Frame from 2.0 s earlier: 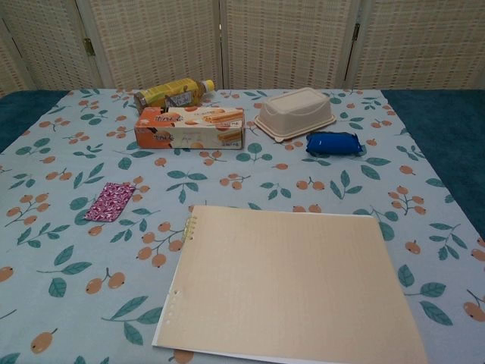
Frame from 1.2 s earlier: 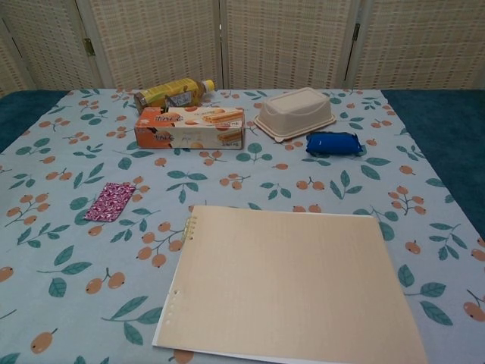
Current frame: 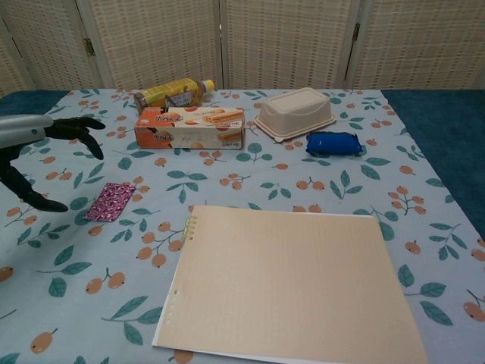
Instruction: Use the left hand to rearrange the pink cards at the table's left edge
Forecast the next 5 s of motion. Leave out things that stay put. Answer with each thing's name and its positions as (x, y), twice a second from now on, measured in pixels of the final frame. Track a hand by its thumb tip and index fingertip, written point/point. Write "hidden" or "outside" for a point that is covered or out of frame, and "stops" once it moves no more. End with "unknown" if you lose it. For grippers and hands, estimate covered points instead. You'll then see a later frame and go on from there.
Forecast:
pink patterned card: (110, 202) (110, 202) (110, 202) (110, 202) (110, 202) (110, 202) (110, 202) (106, 202) (91, 200) stops
pink patterned card: (110, 202) (110, 202) (110, 202) (108, 202) (103, 202) (102, 202) (102, 202) (97, 201) (72, 199) (43, 201) (37, 203)
pink patterned card: (110, 202) (110, 202) (110, 202) (107, 202) (101, 202) (99, 202) (99, 202) (95, 201) (70, 199) (41, 201) (35, 203)
left robot hand: (66, 209)/(102, 158) (112, 202)/(120, 182) (117, 216)/(122, 194) (105, 221)/(109, 200) (77, 217)/(81, 198) (97, 212)/(102, 190) (117, 221)/(120, 200) (115, 225)/(119, 202) (92, 218)/(95, 199) (66, 215)/(67, 196) (52, 219)/(55, 200)

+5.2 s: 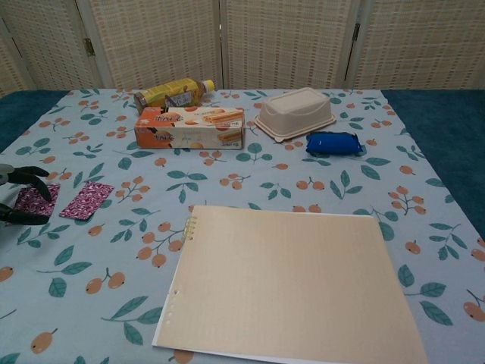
pink patterned card: (33, 203) (13, 206) (9, 207) (6, 206) (2, 204) stops
left robot hand: (47, 220)/(50, 201) (23, 220)/(24, 201) (16, 216)/(17, 197) (17, 223)/(19, 203) (8, 217)/(10, 194) (10, 217)/(29, 172) (37, 219)/(64, 169) (64, 222)/(95, 172) (69, 222)/(101, 177) (69, 222)/(100, 180) (70, 222)/(100, 183)

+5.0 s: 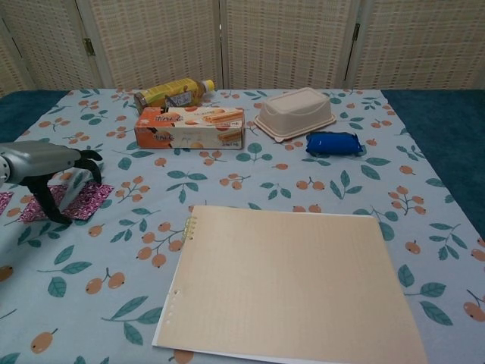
pink patterned card: (88, 200) (87, 197) (32, 187) (1, 195) (2, 200) stops
pink patterned card: (43, 202) (43, 202) (43, 202) (43, 202) (43, 202) (43, 202) (43, 202) (43, 202) (43, 202) (43, 202) (31, 197)
left robot hand: (70, 222)/(100, 183) (68, 216)/(95, 179) (14, 209)/(36, 171) outside outside outside (5, 215)/(29, 170) (25, 223)/(51, 178) (34, 225)/(59, 180) (35, 225)/(55, 183) (21, 218)/(40, 179)

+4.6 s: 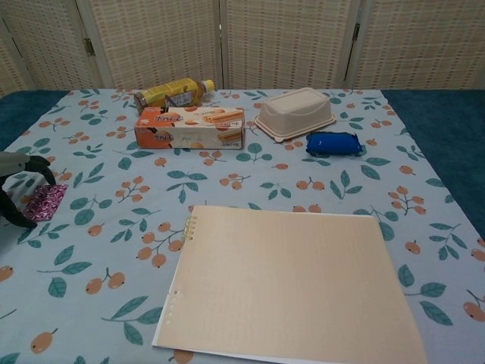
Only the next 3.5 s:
pink patterned card: (43, 202) (27, 195) (8, 194) (1, 198) (2, 202) stops
left robot hand: (36, 225)/(54, 184) (17, 217)/(37, 177) outside outside outside outside outside outside

